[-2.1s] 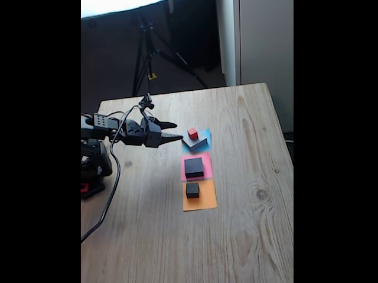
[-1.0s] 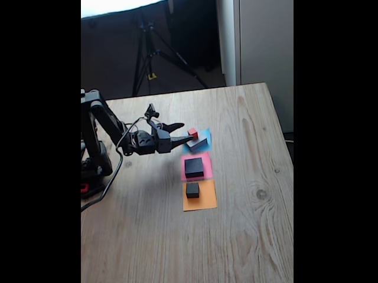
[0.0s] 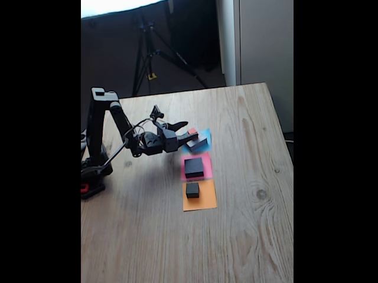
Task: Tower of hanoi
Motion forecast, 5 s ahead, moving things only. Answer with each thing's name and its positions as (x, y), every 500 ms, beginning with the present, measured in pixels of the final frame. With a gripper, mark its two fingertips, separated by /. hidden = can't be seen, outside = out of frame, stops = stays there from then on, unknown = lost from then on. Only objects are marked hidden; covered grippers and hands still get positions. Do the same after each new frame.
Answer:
small red cube: (193, 134) (193, 134) (193, 133) (193, 133) (194, 124) (189, 120) (176, 121) (159, 120) (157, 134) (174, 162) (185, 177)
black robot gripper: (198, 135)/(188, 123) (198, 136)/(190, 125) (198, 135)/(192, 127) (198, 135)/(193, 128) (199, 126)/(195, 119) (194, 123)/(191, 116) (180, 125)/(180, 117) (162, 125)/(165, 115) (160, 140)/(163, 130) (177, 167)/(180, 158) (188, 182)/(190, 172)

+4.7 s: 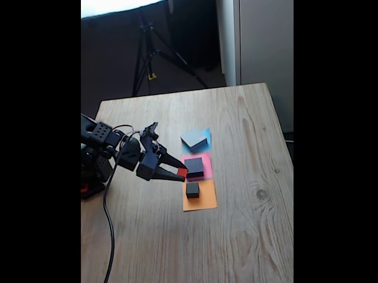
small red cube: (182, 174) (186, 179) (188, 181) (189, 183) (191, 185) (192, 185) (194, 186) stops
black robot gripper: (185, 179)/(188, 170) (189, 184)/(192, 174) (191, 186)/(194, 176) (192, 188)/(195, 178) (193, 189)/(196, 178) (194, 189)/(197, 177) (194, 188)/(198, 176) (195, 185)/(199, 173) (195, 174)/(199, 160) (181, 159)/(182, 153) (176, 155)/(175, 145)

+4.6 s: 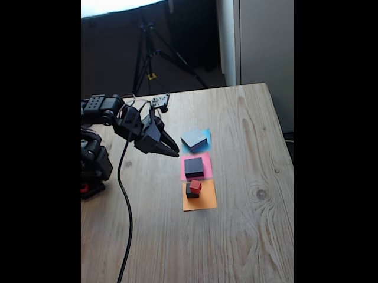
black robot gripper: (178, 156)/(179, 152) (175, 155)/(174, 143) (172, 155)/(169, 134) (172, 156)/(169, 130) (181, 161)/(176, 136) (182, 165)/(178, 139) (182, 168)/(179, 142) (183, 168)/(179, 143) (185, 170)/(182, 145) (190, 172)/(185, 148) (192, 175)/(187, 150)

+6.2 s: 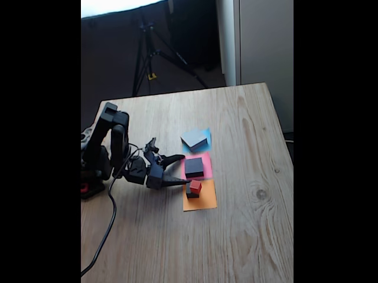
large black square block: (194, 167) (194, 167) (194, 167) (194, 167) (194, 167) (194, 167) (195, 167) (194, 164) (192, 150) (190, 136) (164, 107)
black robot gripper: (190, 182)/(185, 156) (193, 180)/(188, 156) (195, 179)/(191, 154) (196, 178)/(191, 154) (196, 177)/(193, 156) (196, 177)/(193, 157) (195, 175)/(193, 157) (194, 172)/(192, 155) (192, 158)/(190, 141) (190, 145)/(189, 128) (164, 115)/(162, 100)

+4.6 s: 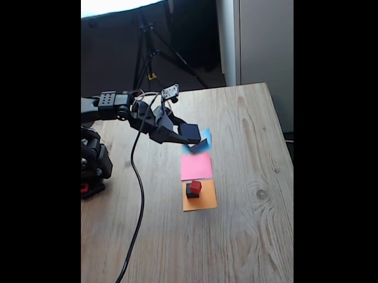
large black square block: (190, 133) (158, 101) (160, 111) (171, 120) (181, 125) (190, 130) (191, 132) stops
black robot gripper: (190, 142)/(188, 126) (158, 108)/(155, 93) (161, 117)/(157, 104) (173, 126)/(168, 113) (184, 132)/(178, 120) (194, 137)/(186, 125) (195, 139)/(188, 127) (196, 139)/(189, 127) (197, 136)/(184, 121) (188, 132)/(183, 124) (169, 128)/(168, 124)

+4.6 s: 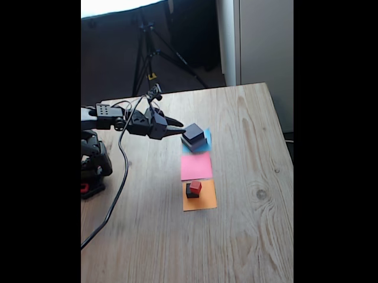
black robot gripper: (186, 131)/(184, 126) (164, 127)/(164, 124) (170, 144)/(171, 132) (177, 161)/(178, 140) (180, 171)/(183, 148) (182, 179)/(187, 156) (184, 187)/(191, 163) (189, 189)/(194, 166) (193, 192)/(197, 169) (197, 195)/(200, 172) (198, 196)/(201, 176)

